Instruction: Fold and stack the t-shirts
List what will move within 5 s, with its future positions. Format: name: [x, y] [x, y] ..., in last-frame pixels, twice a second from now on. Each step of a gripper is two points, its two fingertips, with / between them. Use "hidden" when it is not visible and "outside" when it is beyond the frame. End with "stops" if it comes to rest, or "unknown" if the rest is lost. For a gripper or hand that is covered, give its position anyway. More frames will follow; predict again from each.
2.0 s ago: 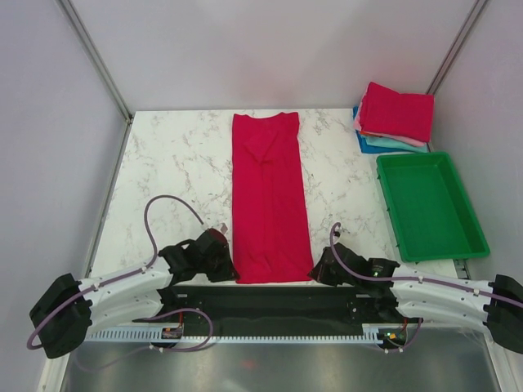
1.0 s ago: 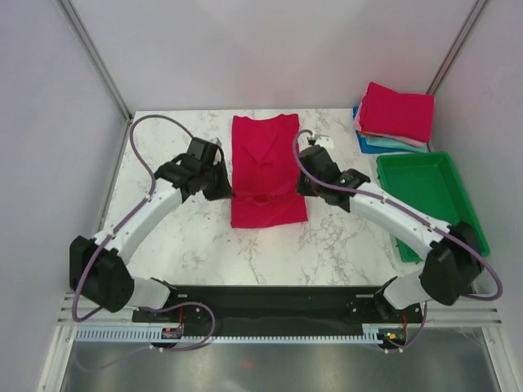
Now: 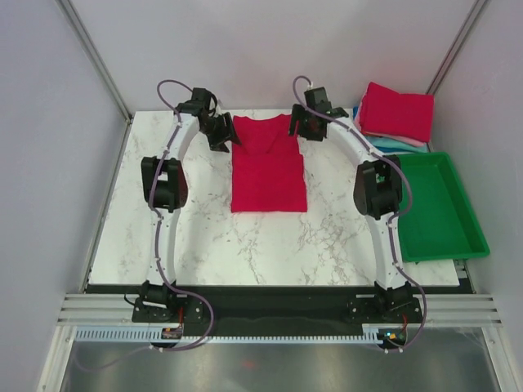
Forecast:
red t-shirt: [267, 165] [267, 165] [267, 165] [267, 165] [267, 165] [267, 165] [267, 169] [269, 191] [269, 196] [271, 197] [270, 190]
robot's left gripper: [229, 150]/[241, 145] [212, 177]/[224, 169] [223, 207]/[235, 199] [230, 215]/[239, 209] [233, 213]/[236, 211] [236, 211]/[236, 211] [236, 215]/[236, 215] [244, 239]/[244, 239] [241, 219]/[241, 219] [232, 194]/[232, 194] [231, 172]/[231, 172]
robot's right gripper: [291, 134]/[308, 138] [303, 168]/[321, 173] [299, 208]/[316, 215] [297, 206]/[314, 211] [297, 205]/[311, 210] [299, 208]/[306, 211] [304, 213]/[304, 213] [315, 222]/[315, 222] [315, 206]/[315, 206] [311, 179]/[311, 179] [300, 158]/[300, 158]

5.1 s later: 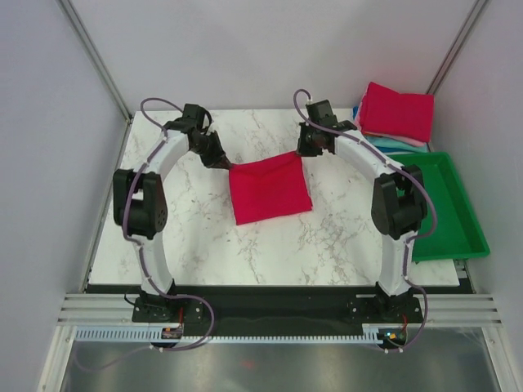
red t-shirt: [270, 188] [270, 189] [271, 189] [268, 191] [264, 194] [264, 193] [260, 195] [274, 185] [320, 150] [357, 121] [383, 101]
robot's left gripper: [231, 167]/[231, 167] [210, 163]/[225, 153] [223, 176]/[243, 173] [202, 207]/[223, 205] [198, 219]/[219, 217] [199, 216]/[220, 215] [199, 216]/[220, 215] [196, 213]/[217, 212] stops
robot's right gripper: [298, 154]/[298, 154] [296, 161]/[315, 165] [306, 192]/[325, 198] [274, 209]/[292, 212] [291, 187]/[313, 191] [292, 187]/[311, 195] [287, 185]/[295, 189] [287, 187]/[287, 187] [339, 135]/[339, 135] [366, 103]/[366, 103] [388, 74]/[388, 74]

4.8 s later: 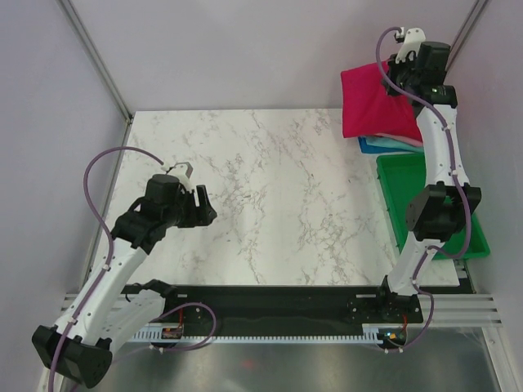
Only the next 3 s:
red t-shirt: [379, 103] [388, 99] [393, 104] [398, 106] stops
robot's right gripper: [385, 80]/[385, 80] [399, 72]/[399, 72] [409, 81]/[409, 81] [423, 94]/[435, 94] [424, 105]/[448, 112] [449, 74]/[469, 89] [352, 135]/[373, 143]

